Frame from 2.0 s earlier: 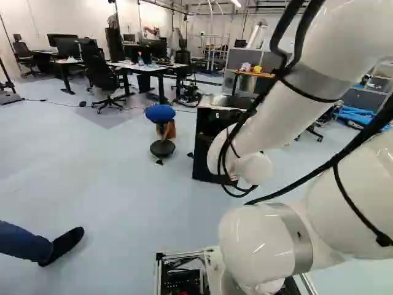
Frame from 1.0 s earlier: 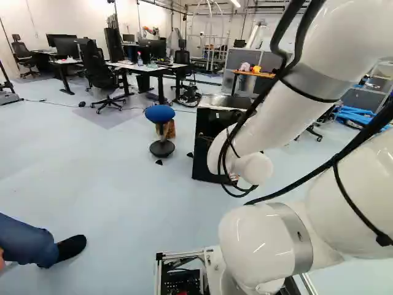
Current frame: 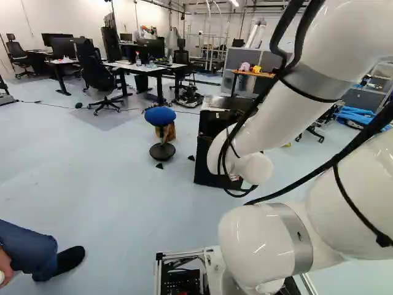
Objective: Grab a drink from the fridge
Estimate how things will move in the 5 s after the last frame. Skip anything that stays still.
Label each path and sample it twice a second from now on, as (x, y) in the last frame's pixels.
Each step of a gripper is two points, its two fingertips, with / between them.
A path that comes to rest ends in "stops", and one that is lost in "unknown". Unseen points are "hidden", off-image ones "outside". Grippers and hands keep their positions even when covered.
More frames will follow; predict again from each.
black mini fridge door: (221, 152) (215, 153) (208, 155) (210, 156) (209, 158) (211, 159) stops
robot's right gripper: (201, 133)/(228, 133) (201, 133)/(228, 133) (201, 133)/(228, 133) (201, 133)/(228, 133) (201, 133)/(228, 133) (201, 133)/(228, 133) (201, 133)/(228, 133) (195, 132)/(221, 131) (191, 130)/(217, 131) stops

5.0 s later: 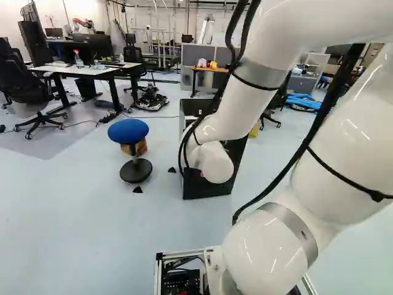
robot's right gripper: (191, 128)/(217, 133) (189, 128)/(215, 133) (186, 128)/(212, 133) (184, 128)/(208, 133) (181, 128)/(204, 134) (179, 127)/(200, 133) (178, 123)/(198, 130) (180, 121)/(199, 130) (182, 121)/(202, 129) (185, 121)/(204, 129) (187, 121)/(206, 130)

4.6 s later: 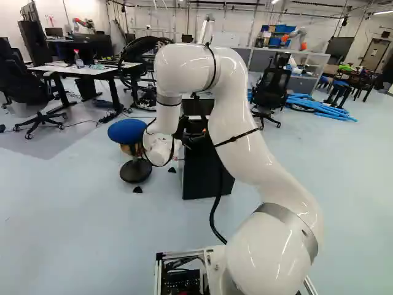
black mini fridge door: (212, 160) (212, 160) (212, 160) (213, 161) (214, 164) (215, 166) (216, 167) (217, 170) (220, 173) (223, 176) (228, 179)
robot's right gripper: (185, 121)/(204, 129) (187, 121)/(206, 130) (188, 121)/(206, 130) (189, 122)/(208, 131) (191, 124)/(210, 133) (193, 127)/(213, 136) (196, 130)/(217, 139) (200, 135)/(221, 144) (205, 140)/(228, 149) (214, 144)/(237, 154) (224, 147)/(249, 159)

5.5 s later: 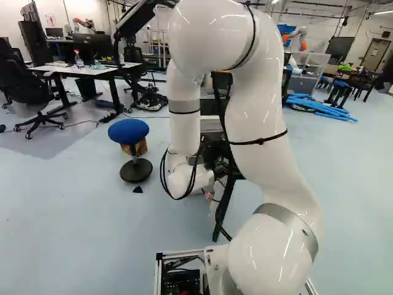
black mini fridge door: (232, 181) (239, 182) (246, 183) (255, 183) (262, 181) (269, 178) (274, 174) (277, 170) (278, 167) stops
robot's right gripper: (236, 151)/(261, 165) (249, 153)/(271, 172) (262, 156)/(280, 178) (275, 161)/(285, 187) (281, 165)/(284, 191) (283, 162)/(281, 186) (287, 157)/(281, 179) (292, 152)/(283, 172) (297, 148)/(286, 167) (297, 146)/(287, 165) (295, 141)/(293, 163)

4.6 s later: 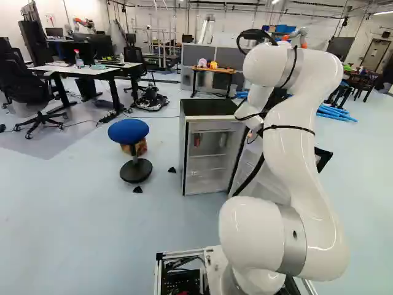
robot's right gripper: (297, 146)/(287, 165) (294, 140)/(294, 162) (287, 134)/(295, 156) (277, 130)/(292, 150) (270, 127)/(290, 144) (261, 126)/(285, 140) (252, 127)/(277, 138) (240, 130)/(266, 138) (225, 137)/(250, 141) (213, 146)/(235, 145) (212, 151)/(233, 150)

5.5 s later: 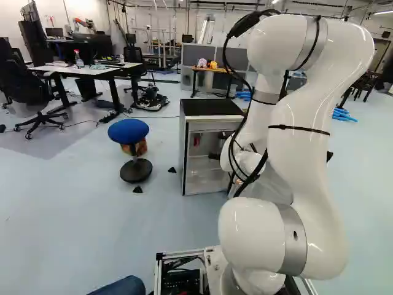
robot's right gripper: (210, 154)/(231, 153) (209, 156)/(229, 156) (208, 159)/(227, 159) (207, 162)/(226, 162) (206, 163)/(225, 163) (205, 165)/(223, 165) (204, 166)/(222, 166) (203, 165)/(220, 164) (203, 162)/(220, 161) (202, 159)/(219, 158) (201, 156)/(217, 155)

